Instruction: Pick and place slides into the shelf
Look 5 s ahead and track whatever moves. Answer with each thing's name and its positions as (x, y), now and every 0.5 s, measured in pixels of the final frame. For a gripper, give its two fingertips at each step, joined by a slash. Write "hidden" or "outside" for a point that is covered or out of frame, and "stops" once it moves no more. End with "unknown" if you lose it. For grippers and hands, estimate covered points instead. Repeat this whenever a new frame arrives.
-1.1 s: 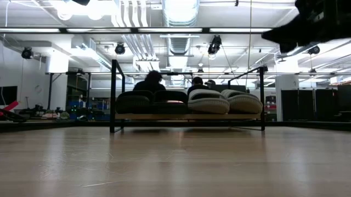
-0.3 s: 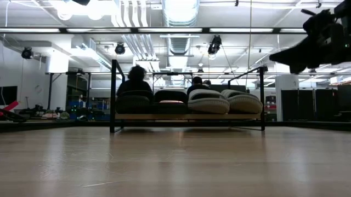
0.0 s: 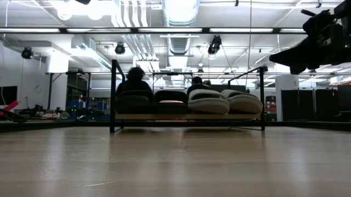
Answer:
robot's left gripper: outside (104, 0)/(104, 0) (93, 18)/(93, 18) (90, 35)/(90, 35) (84, 57)/(84, 57) (80, 61)/(80, 61) (80, 67)/(80, 67) (80, 71)/(80, 71) stops

